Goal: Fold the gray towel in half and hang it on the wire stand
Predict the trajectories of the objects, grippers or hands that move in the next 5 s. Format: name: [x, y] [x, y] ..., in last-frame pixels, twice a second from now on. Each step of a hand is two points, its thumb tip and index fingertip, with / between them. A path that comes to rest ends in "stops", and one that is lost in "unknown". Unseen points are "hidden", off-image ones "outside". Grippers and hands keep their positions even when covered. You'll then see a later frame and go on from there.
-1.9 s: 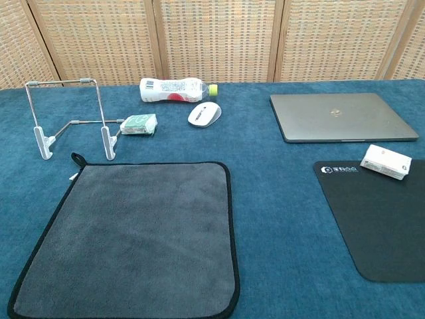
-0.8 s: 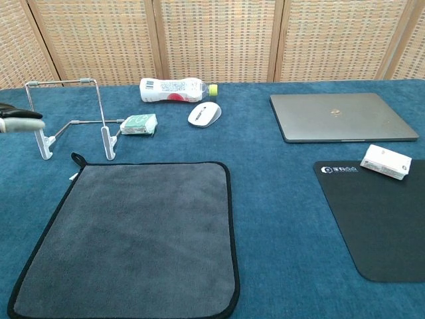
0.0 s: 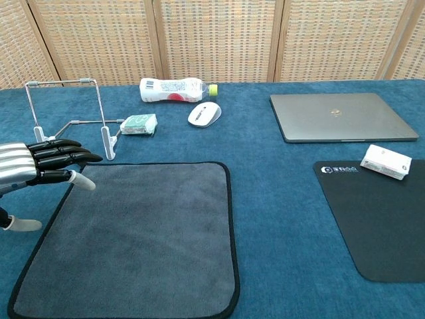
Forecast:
gray and blue towel: [135, 241] [135, 241] [135, 241] [135, 241] [135, 241] [137, 241] [144, 241] [166, 239] [177, 238] [181, 238] [183, 237]
robot hand: [41, 225]/[94, 187] [40, 225]/[93, 189] [49, 225]/[100, 193] [54, 224]/[87, 208] [54, 223]/[66, 217] [59, 216]/[65, 211] [74, 200]/[80, 195] [129, 182]/[135, 178] [169, 189]/[174, 185] [189, 201]/[202, 194] [201, 201]/[256, 172]

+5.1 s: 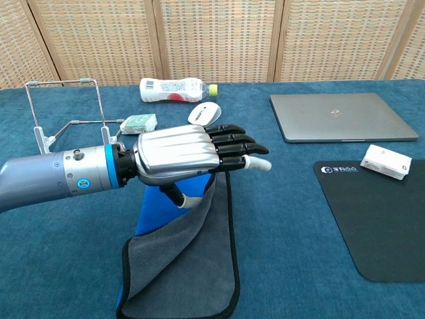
robot hand: [204, 201]/[270, 167] [216, 206]/[286, 162] [198, 193]/[272, 142] [135, 218]/[197, 181] [113, 252]/[164, 225] [131, 255]/[170, 237] [149, 250]/[172, 242] [164, 243]/[171, 241] [198, 249]/[206, 250] [246, 271]/[263, 278] [260, 311]/[352, 304]

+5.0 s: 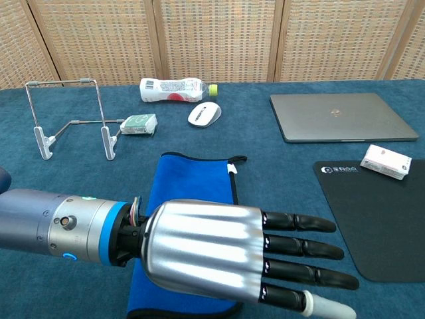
gray and blue towel: [190, 238] [190, 238] [190, 238] [190, 238] [190, 238] [190, 239] [189, 239] [189, 238] [189, 238] [190, 237] [189, 217]
robot hand: [262, 318]/[355, 315] [227, 196]/[313, 146] [195, 168]/[244, 128] [182, 160]/[210, 129] [178, 164]/[200, 138] [171, 170]/[188, 149] [169, 174]/[181, 160] [169, 176]/[176, 166] [171, 174]/[172, 166] [175, 172]/[177, 164] [175, 142]/[179, 134]

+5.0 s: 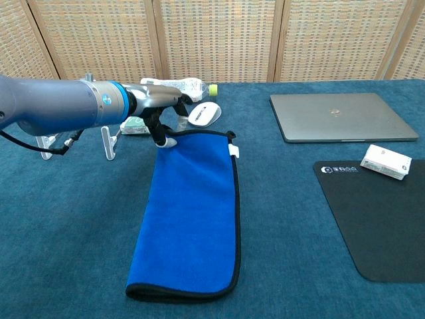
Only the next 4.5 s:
gray and blue towel: [189, 217] [178, 141] [155, 82] [120, 52] [78, 40] [62, 44] [59, 58] [61, 83] [60, 101] [64, 110]
robot hand: [175, 142]/[179, 134] [159, 76]/[163, 66] [133, 26]/[137, 15] outside outside outside outside outside [0, 106]/[1, 96] [0, 106]/[6, 70]

